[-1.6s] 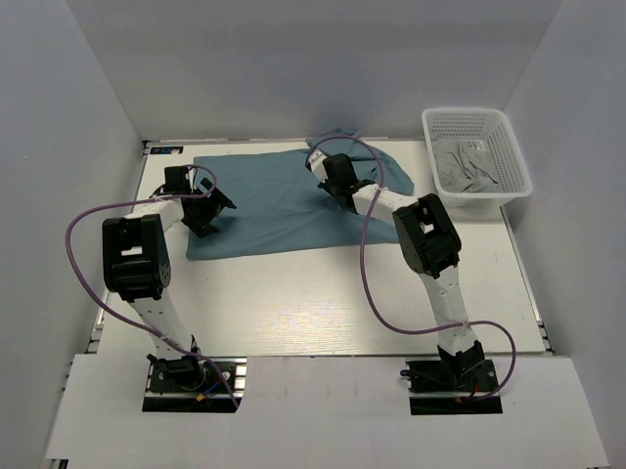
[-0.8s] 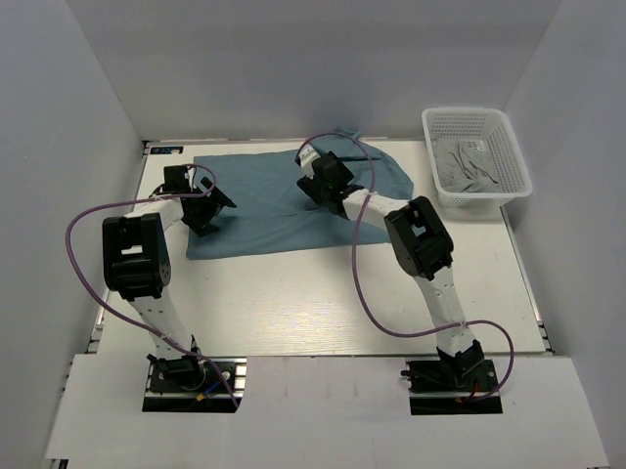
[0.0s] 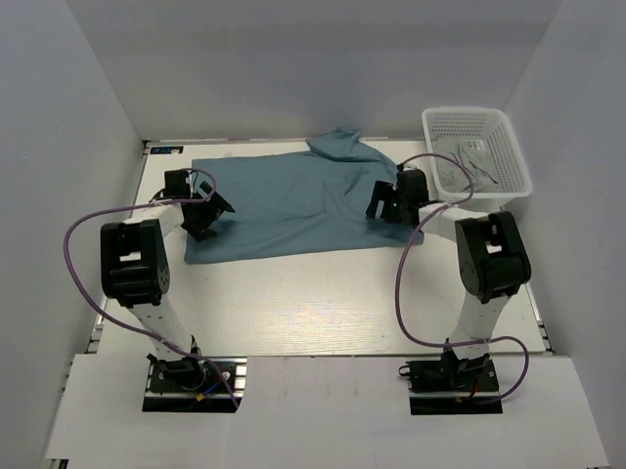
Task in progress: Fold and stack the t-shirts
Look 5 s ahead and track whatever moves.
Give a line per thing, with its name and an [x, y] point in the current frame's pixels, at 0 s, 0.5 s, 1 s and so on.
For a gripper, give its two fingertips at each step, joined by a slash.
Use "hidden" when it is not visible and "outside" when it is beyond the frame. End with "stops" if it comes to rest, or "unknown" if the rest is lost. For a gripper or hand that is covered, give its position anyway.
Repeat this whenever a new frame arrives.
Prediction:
blue t-shirt: [299, 202] [305, 219] [311, 235] [315, 245] stops
robot's left gripper: [214, 233]/[232, 212] [209, 273]/[229, 250] [199, 233]/[220, 209] [197, 219]/[219, 197] [195, 206]/[218, 186] [195, 189]/[218, 174] [202, 191]/[217, 182] [212, 187]/[212, 187] [212, 187]/[212, 187] [217, 196]/[217, 196] [208, 182]/[208, 182]
robot's right gripper: [368, 212]/[393, 218] [383, 268]/[408, 278] [367, 256]/[392, 257] [346, 234]/[367, 232] [344, 221]/[366, 217] [357, 145]/[384, 141] [368, 160]/[394, 161] [362, 156]/[386, 156] [372, 155]/[373, 155] [370, 164]/[370, 164] [380, 165]/[380, 165]

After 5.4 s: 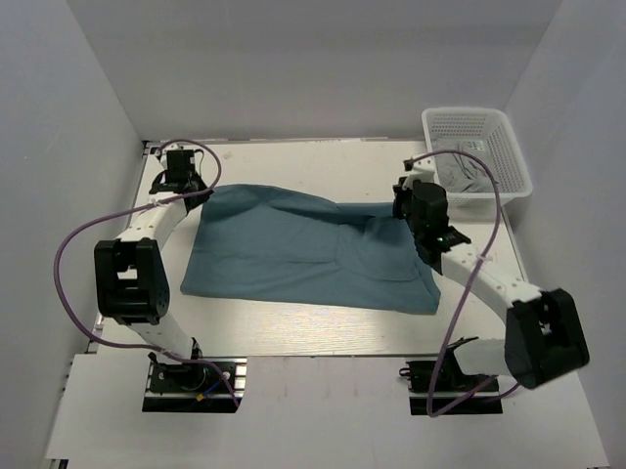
blue t-shirt: [311, 251] [311, 258] [311, 261] [311, 262] [312, 262] [317, 261] [320, 257] [318, 261] [317, 262] [337, 226] [353, 221]
robot's left gripper: [203, 196]/[203, 196] [193, 204]/[193, 204] [183, 232]/[194, 222] [175, 234]/[196, 209] [216, 243]/[237, 223] [232, 272]/[252, 251] [273, 337]/[298, 322] [287, 297]/[313, 292] [297, 270]/[323, 268] [285, 271]/[313, 270] [290, 290]/[317, 290]
robot's right gripper: [398, 191]/[398, 191] [403, 221]/[403, 221] [401, 255]/[407, 255] [385, 259]/[412, 257] [369, 241]/[398, 241] [368, 226]/[395, 227] [332, 184]/[354, 178] [341, 191]/[366, 186] [344, 242]/[368, 237] [352, 188]/[375, 187] [362, 187]/[386, 182]

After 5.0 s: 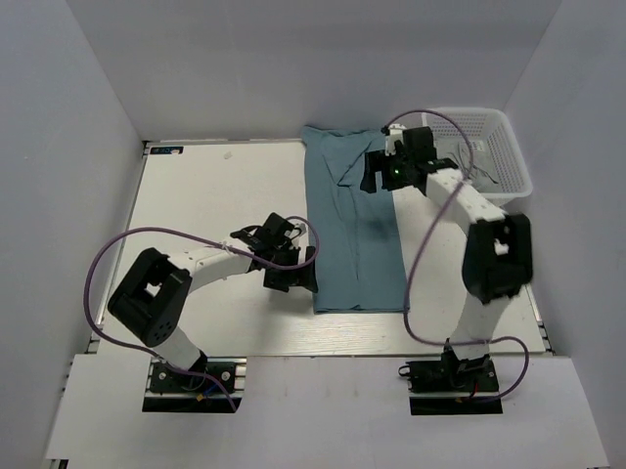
blue t-shirt: [353, 221] [353, 221] [353, 221] [353, 221] [350, 232] [347, 233] [347, 215] [347, 205] stops
robot's left gripper: [290, 290]/[317, 290] [302, 310]/[328, 315] [320, 313]/[326, 314] [327, 314]/[327, 314] [309, 329]/[309, 329] [308, 328]/[308, 328] [316, 266]/[316, 266] [319, 216]/[319, 216] [307, 210]/[307, 210] [300, 213]/[307, 212] [287, 220]/[315, 219]
robot's right gripper: [362, 187]/[386, 182] [388, 255]/[414, 258] [391, 295]/[416, 305] [396, 302]/[402, 305] [393, 317]/[393, 317] [390, 312]/[390, 312] [391, 262]/[391, 262] [390, 215]/[390, 215] [387, 201]/[387, 201] [380, 200]/[385, 201] [371, 203]/[395, 211]

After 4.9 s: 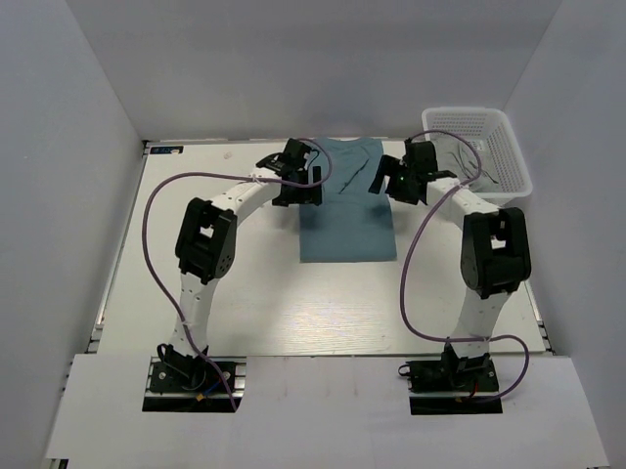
blue t-shirt: [346, 201] [346, 201] [346, 201] [347, 202] [334, 227] [330, 247] [330, 251] [332, 248] [330, 247] [328, 239] [329, 238]
robot's left gripper: [289, 206]/[317, 204] [285, 252]/[314, 250] [291, 259]/[313, 257] [310, 263]/[310, 263] [299, 292]/[299, 292] [292, 293]/[292, 293] [289, 279]/[289, 279] [287, 237]/[287, 237] [285, 220]/[285, 220] [278, 212]/[286, 210] [269, 206]/[296, 199]
robot's right gripper: [370, 190]/[395, 198] [378, 250]/[403, 258] [379, 252]/[402, 260] [387, 256]/[387, 256] [385, 273]/[385, 273] [387, 278]/[387, 278] [384, 265]/[384, 265] [382, 234]/[382, 234] [375, 217]/[375, 217] [368, 204]/[368, 204] [369, 190]/[388, 195]

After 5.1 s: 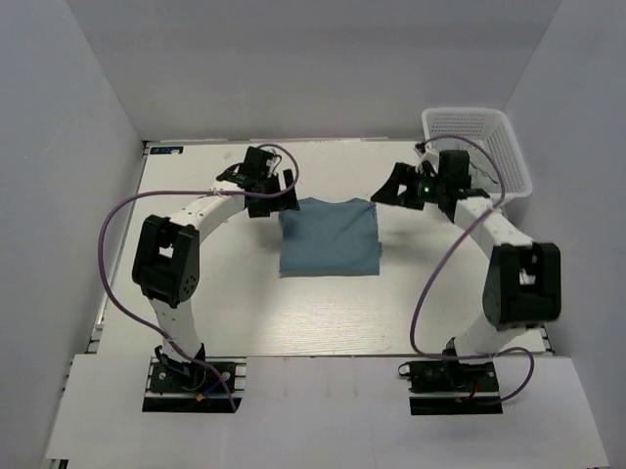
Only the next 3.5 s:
blue t-shirt: [330, 237] [329, 237] [303, 225] [235, 193] [199, 178] [189, 175] stops
robot's left gripper: [270, 214]/[298, 207] [282, 238]/[295, 237] [272, 221]/[272, 221] [194, 180]/[194, 180] [164, 173]/[164, 173] [149, 167]/[156, 166] [146, 165]/[174, 157] [254, 206]/[284, 199]
robot's right gripper: [372, 198]/[390, 201] [382, 228]/[404, 230] [390, 236]/[415, 240] [399, 237]/[426, 242] [408, 232]/[436, 237] [405, 234]/[433, 240] [405, 231]/[432, 238] [404, 247]/[428, 255]

